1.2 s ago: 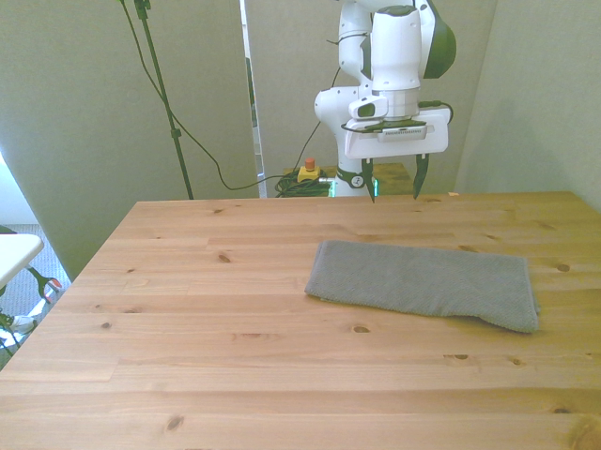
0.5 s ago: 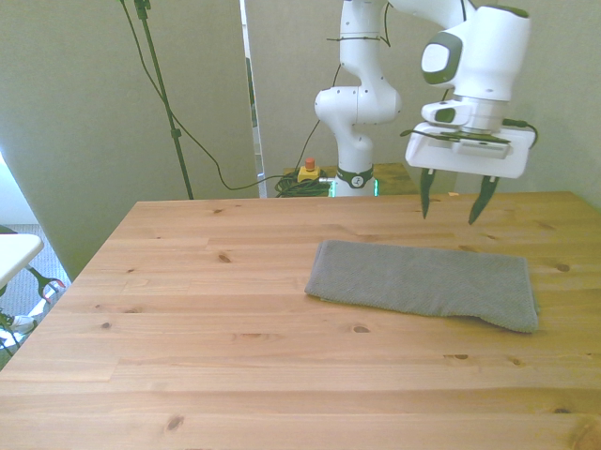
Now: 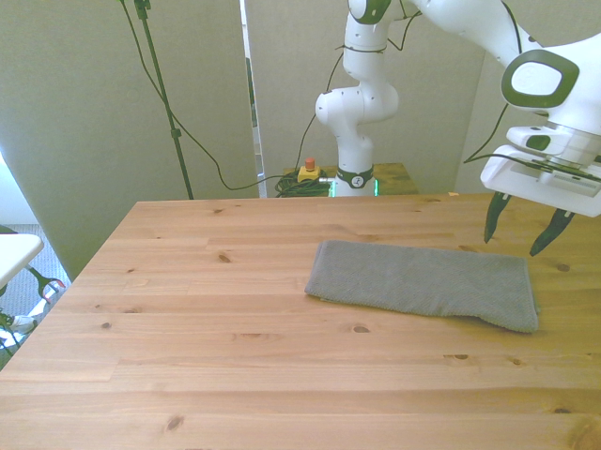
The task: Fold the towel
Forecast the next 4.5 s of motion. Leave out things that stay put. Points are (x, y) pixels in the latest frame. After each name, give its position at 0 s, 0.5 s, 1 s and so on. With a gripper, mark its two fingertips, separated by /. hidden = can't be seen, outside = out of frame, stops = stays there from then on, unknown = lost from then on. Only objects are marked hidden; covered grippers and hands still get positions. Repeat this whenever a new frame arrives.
gray towel: (425, 281) (425, 281) (425, 281) (425, 281) (425, 281) (421, 280) (415, 280) (417, 270) (398, 250) (366, 252)
gripper: (489, 239)/(532, 251) (505, 252)/(546, 266) (503, 262)/(542, 277) (496, 263)/(534, 279) (482, 258)/(518, 275) (475, 259)/(504, 273) (475, 262)/(492, 271) (481, 241)/(483, 242) (434, 188)/(434, 188) (357, 182)/(357, 182)

